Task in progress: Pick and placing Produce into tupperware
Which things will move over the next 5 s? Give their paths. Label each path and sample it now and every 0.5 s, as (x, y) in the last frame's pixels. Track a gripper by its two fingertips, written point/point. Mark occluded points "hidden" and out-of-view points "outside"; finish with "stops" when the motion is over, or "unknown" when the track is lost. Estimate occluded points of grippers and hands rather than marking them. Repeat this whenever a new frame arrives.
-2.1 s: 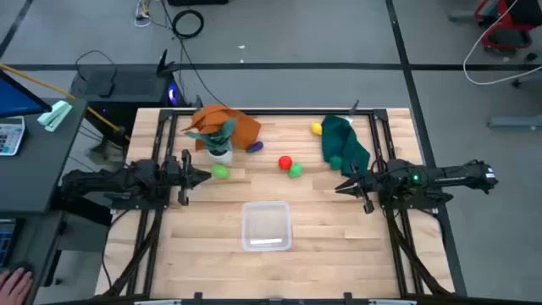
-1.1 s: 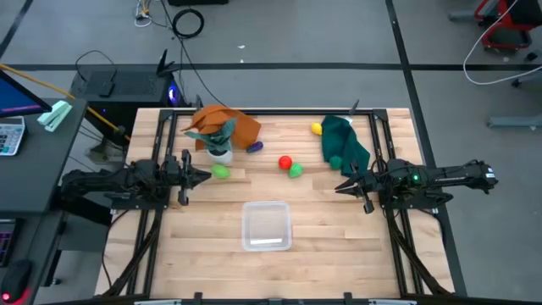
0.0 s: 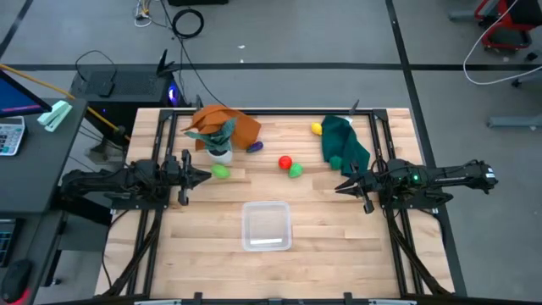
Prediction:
robot's left gripper: (211, 174)/(211, 176) (211, 175)/(211, 176) (211, 175)/(211, 176) (211, 175)/(211, 176) (211, 175)/(211, 176) (211, 175)/(211, 176) (211, 175)/(211, 176) (211, 175)/(211, 176) (211, 175)/(211, 176) (201, 160)/(201, 161) (188, 139)/(189, 140)
robot's right gripper: (335, 190)/(335, 190) (335, 190)/(335, 190) (335, 190)/(335, 190) (335, 190)/(335, 190) (335, 190)/(335, 190) (335, 190)/(335, 190) (335, 190)/(335, 190) (335, 190)/(335, 190) (333, 181)/(333, 181) (338, 158)/(338, 158) (343, 145)/(343, 145)

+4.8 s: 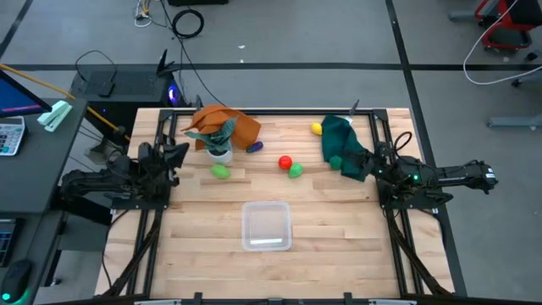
robot's left gripper: (190, 144)/(190, 144) (187, 134)/(187, 135) (178, 126)/(178, 126) (184, 125)/(184, 126) (180, 117)/(180, 118) (192, 109)/(193, 110) (214, 105)/(215, 105) (222, 108)/(223, 109) stops
robot's right gripper: (342, 148)/(342, 148) (345, 143)/(345, 143) (352, 134)/(352, 134) (344, 114)/(344, 114) (322, 103)/(322, 103) (315, 98)/(315, 98) (306, 94)/(308, 93) (305, 110)/(311, 105) (308, 122)/(319, 113) (307, 129)/(317, 120) (309, 133)/(319, 125)

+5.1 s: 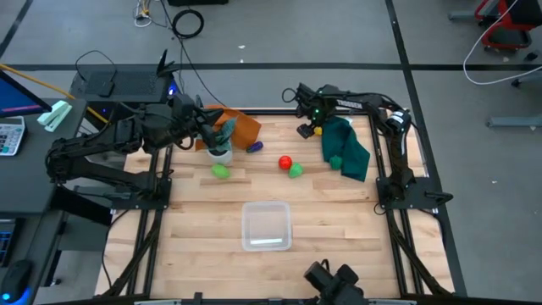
yellow lemon: (317, 129) (317, 129) (318, 129) hidden hidden hidden (293, 159) (295, 191) (296, 209) (283, 213) (273, 214)
robot's left gripper: (223, 110)/(224, 110) (223, 110)/(224, 110) (223, 110)/(224, 110) (223, 112)/(223, 112) (223, 112)/(223, 112) (223, 112)/(223, 112) (225, 116)/(225, 117) (225, 131)/(226, 132) (231, 162)/(232, 164) (236, 201)/(237, 202) (219, 198)/(220, 199)
robot's right gripper: (309, 134)/(319, 126) (311, 133)/(319, 127) (312, 132)/(317, 127) (312, 130)/(317, 126) (308, 122)/(313, 118) (298, 135)/(302, 129) (291, 166)/(294, 159) (293, 198)/(295, 190) (296, 218)/(298, 209) (283, 232)/(285, 223) (271, 217)/(274, 209)

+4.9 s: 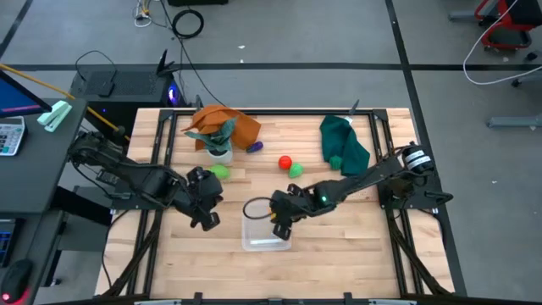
robot's right gripper: (272, 219)/(275, 211) (267, 219)/(270, 211) (266, 223)/(268, 215) (271, 223)/(272, 215) (271, 221)/(272, 213) (271, 223)/(273, 213) (272, 224)/(273, 213) (268, 222)/(270, 210) (306, 193)/(312, 182) (336, 191)/(343, 180) (353, 202)/(359, 191)

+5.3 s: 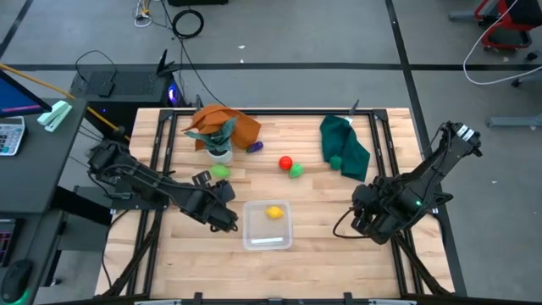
robot's left gripper: (220, 194)/(221, 196) (207, 192)/(207, 194) (201, 189)/(201, 190) (209, 187)/(210, 188) (219, 186)/(220, 191) (216, 181)/(217, 186) (216, 181)/(216, 185) (219, 175)/(221, 186) (217, 171)/(219, 188) (221, 169)/(221, 185) (222, 165)/(221, 181)

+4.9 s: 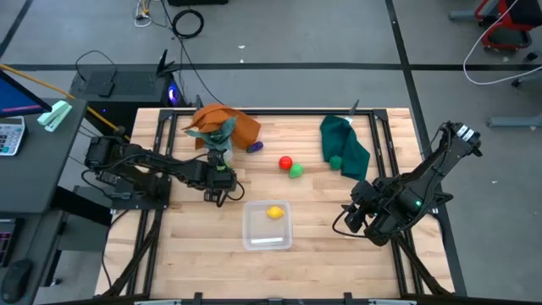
robot's left gripper: (221, 166)/(220, 182) (225, 163)/(224, 179) (228, 164)/(224, 180) (228, 167)/(224, 182) (227, 163)/(224, 177) (222, 163)/(220, 177) (222, 166)/(220, 177) (233, 174)/(233, 182) (241, 173)/(241, 179) (239, 174)/(239, 179) (232, 174)/(233, 180)

